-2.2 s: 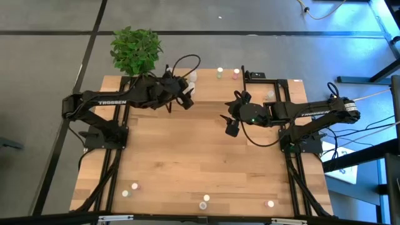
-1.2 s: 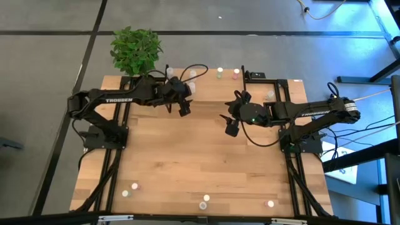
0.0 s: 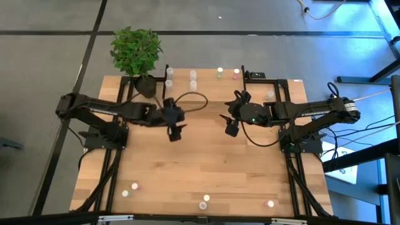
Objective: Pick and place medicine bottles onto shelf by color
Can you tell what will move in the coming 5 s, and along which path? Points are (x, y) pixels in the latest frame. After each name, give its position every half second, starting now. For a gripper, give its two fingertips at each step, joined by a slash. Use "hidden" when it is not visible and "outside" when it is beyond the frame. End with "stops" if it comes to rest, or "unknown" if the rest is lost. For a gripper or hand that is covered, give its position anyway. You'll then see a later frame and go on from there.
robot's left gripper: (185, 114)/(187, 125) (178, 124)/(181, 134) (178, 125)/(180, 136) (178, 123)/(181, 134) (177, 122)/(181, 133) (178, 126)/(180, 137) (177, 126)/(180, 137) (176, 128)/(178, 139) (175, 128)/(178, 139) (175, 128)/(177, 139) (174, 139)/(175, 150)
robot's right gripper: (220, 115)/(225, 104) (219, 115)/(224, 104) (220, 129)/(222, 118) (232, 154)/(229, 142) (228, 174)/(222, 163) (219, 185)/(212, 174) (211, 186)/(205, 175) (210, 189)/(203, 178) (213, 199)/(205, 190) stops

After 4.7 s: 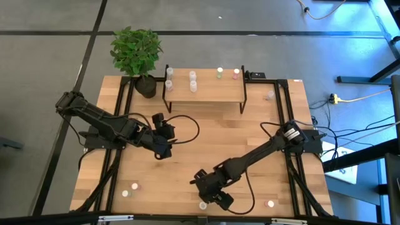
green bottle with white cap: hidden hidden hidden hidden hidden hidden hidden hidden (212, 112) (220, 90) hidden
robot's left gripper: (175, 129)/(177, 139) (173, 144)/(173, 155) (169, 151)/(168, 163) (168, 151)/(167, 163) (168, 151)/(167, 163) (168, 151)/(167, 163) (168, 151)/(167, 163) (169, 150)/(168, 162) (170, 136)/(173, 148) (172, 117)/(178, 127) (173, 110)/(179, 119)
robot's right gripper: (211, 202)/(202, 193) (210, 201)/(202, 192) (209, 203)/(201, 194) (209, 204)/(203, 198) (208, 203)/(202, 197) (208, 202)/(203, 198) (209, 202)/(205, 197) (207, 179)/(204, 174) (206, 139)/(205, 133) (218, 91)/(221, 87) (220, 85)/(222, 81)

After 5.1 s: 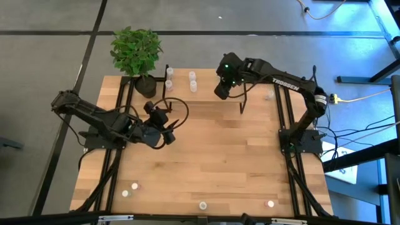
robot's right gripper: (219, 85)/(222, 81) (216, 85)/(219, 81) (218, 83)/(221, 80) (217, 84)/(221, 80) (217, 84)/(220, 80) (217, 85)/(221, 80) (216, 85)/(221, 78) (214, 83)/(219, 76) (217, 78)/(222, 69) (232, 96)/(235, 86) (241, 136)/(239, 124)

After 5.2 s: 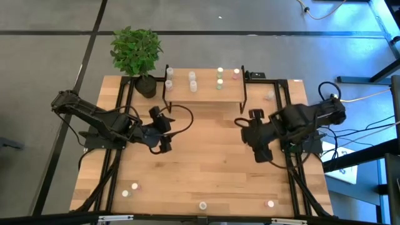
robot's left gripper: (176, 121)/(179, 131) (177, 139)/(175, 151) stops
robot's right gripper: (248, 144)/(247, 132) (246, 144)/(245, 132) (246, 144)/(245, 132) (249, 149)/(246, 138) (259, 170)/(255, 157) (268, 185)/(265, 172) (272, 208)/(269, 196) (274, 215)/(270, 203) (266, 209)/(262, 197) (265, 210)/(260, 198) (269, 206)/(265, 194)

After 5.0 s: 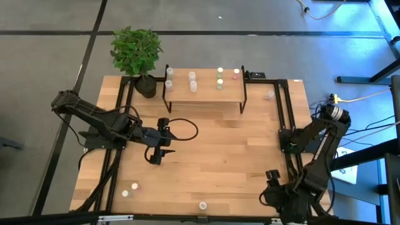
robot's left gripper: (177, 139)/(175, 151) (177, 139)/(175, 151) (177, 139)/(175, 151) (177, 139)/(175, 151) (177, 139)/(175, 151) (177, 139)/(175, 151) (177, 139)/(175, 151) (178, 139)/(176, 151) (184, 140)/(183, 151) (188, 129)/(188, 141) (189, 115)/(192, 125)
robot's right gripper: (269, 205)/(265, 193) (272, 209)/(270, 198) (273, 208)/(271, 197) (272, 208)/(271, 198) (270, 209)/(269, 198) (268, 209)/(267, 201) (261, 200)/(261, 195) (246, 188)/(246, 183) (236, 147)/(237, 142) (231, 106)/(233, 101) (232, 88)/(235, 84)

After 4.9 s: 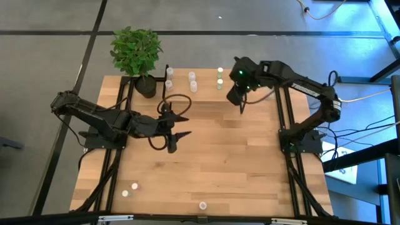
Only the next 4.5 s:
robot's left gripper: (189, 120)/(192, 131) (188, 110)/(192, 121) stops

